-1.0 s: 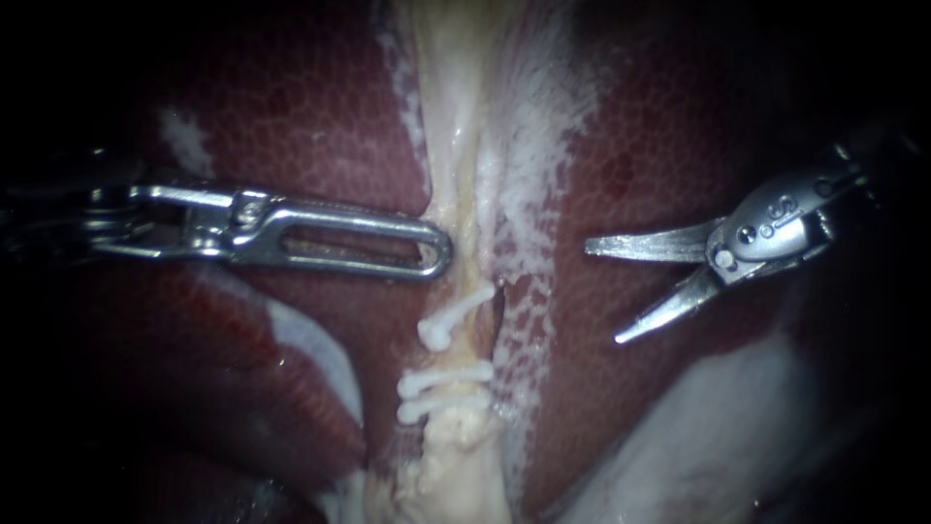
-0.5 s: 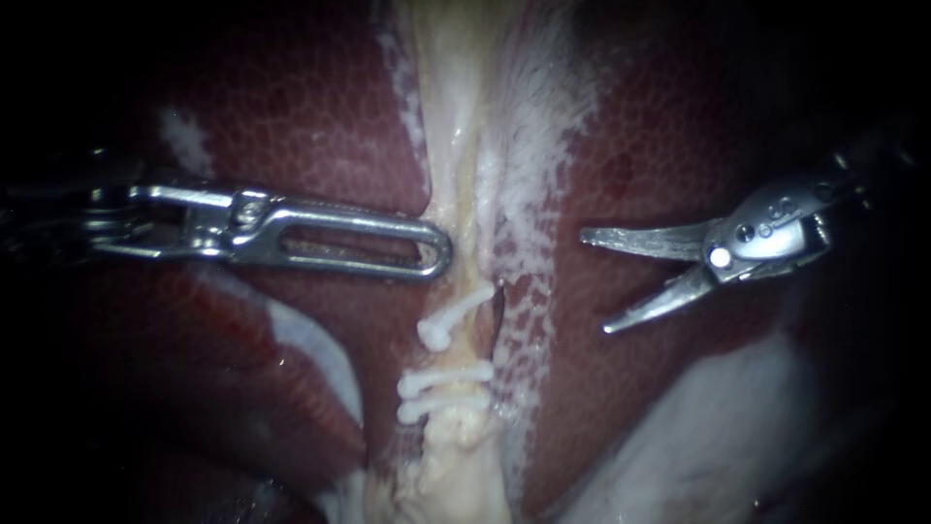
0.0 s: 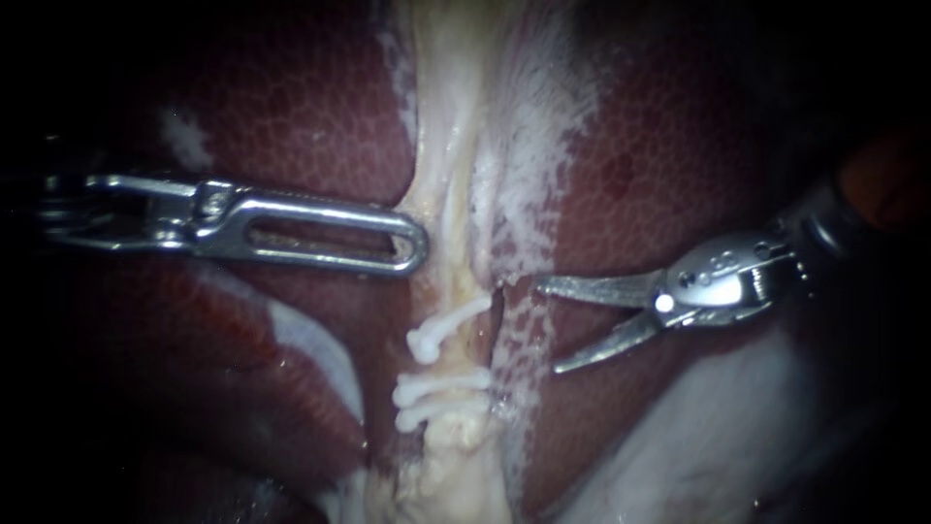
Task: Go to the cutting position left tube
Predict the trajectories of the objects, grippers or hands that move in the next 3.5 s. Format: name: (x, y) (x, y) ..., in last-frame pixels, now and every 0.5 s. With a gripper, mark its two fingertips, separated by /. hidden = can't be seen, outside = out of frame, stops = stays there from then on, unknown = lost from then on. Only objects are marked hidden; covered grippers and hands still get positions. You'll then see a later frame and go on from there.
pale gallbladder duct with white clips: (451, 265) (436, 268) (428, 269) stops
left gripper: (426, 245)/(422, 252) (402, 242)/(397, 249) (388, 243)/(384, 250) stops
right gripper: (537, 285)/(554, 370) (499, 326)/(527, 408) (449, 339)/(477, 421) (448, 334)/(458, 411) (447, 334)/(433, 407) (443, 336)/(417, 401) (434, 343)/(402, 392) (430, 347)/(396, 388)

